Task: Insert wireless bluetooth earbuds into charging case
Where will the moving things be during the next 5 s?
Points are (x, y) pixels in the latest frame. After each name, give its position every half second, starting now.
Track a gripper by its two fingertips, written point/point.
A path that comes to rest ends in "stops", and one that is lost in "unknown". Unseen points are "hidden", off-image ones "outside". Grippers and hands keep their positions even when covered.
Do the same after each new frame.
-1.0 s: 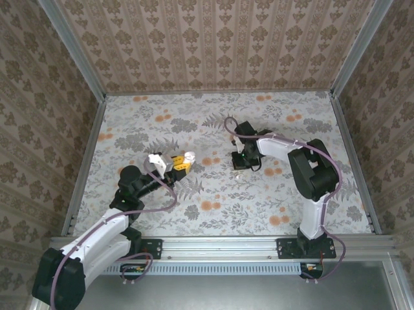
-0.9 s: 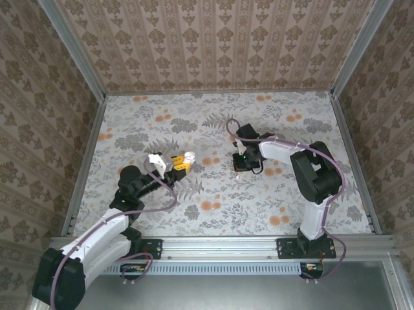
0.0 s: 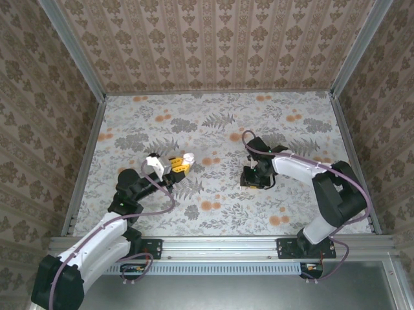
white charging case: (188, 160) (189, 160) (189, 160) (189, 160) (192, 160) (196, 157) (197, 153) stops
white wireless earbud: (242, 187) (239, 185) (240, 186) (240, 187) hidden hidden hidden hidden (197, 153) stops
robot's left gripper: (186, 161)/(188, 163) (187, 162)/(189, 164) (188, 162)/(189, 165) (187, 162)/(189, 164) (190, 163)/(191, 165) (197, 158)/(198, 161) (197, 156)/(198, 159) stops
robot's right gripper: (242, 183)/(248, 184) (233, 180)/(243, 180) (234, 183)/(241, 182) (235, 184)/(239, 184) (234, 171)/(237, 171) (210, 150)/(212, 149) (196, 151)/(197, 150) (197, 149)/(198, 149) (198, 147)/(198, 146) stops

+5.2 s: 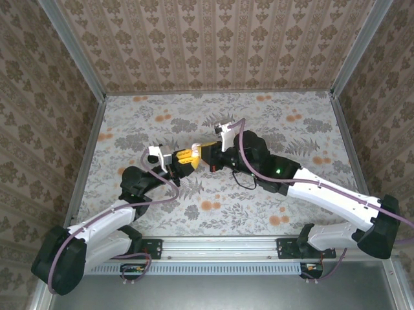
white charging case: (197, 150) (195, 149) (195, 149) (195, 149) (201, 152) (203, 155) (196, 147) (194, 143) (203, 146) (209, 147) (209, 147)
robot's left gripper: (197, 153)/(198, 155) (196, 152)/(197, 154) (196, 152)/(197, 155) (194, 151)/(196, 154) (199, 153)/(200, 156) (202, 154)/(203, 157) (199, 149)/(200, 151) (189, 143)/(191, 143) (206, 145)/(208, 145) (199, 148)/(208, 147) (150, 131)/(171, 132)
robot's right gripper: (199, 145)/(200, 145) (195, 146)/(198, 144) (194, 147)/(200, 144) (201, 143)/(208, 140) (202, 137)/(208, 136) (202, 144)/(204, 144) (205, 145)/(212, 144) (248, 145)/(270, 146) (277, 153)/(301, 158) (290, 147)/(314, 152) (287, 145)/(310, 148)

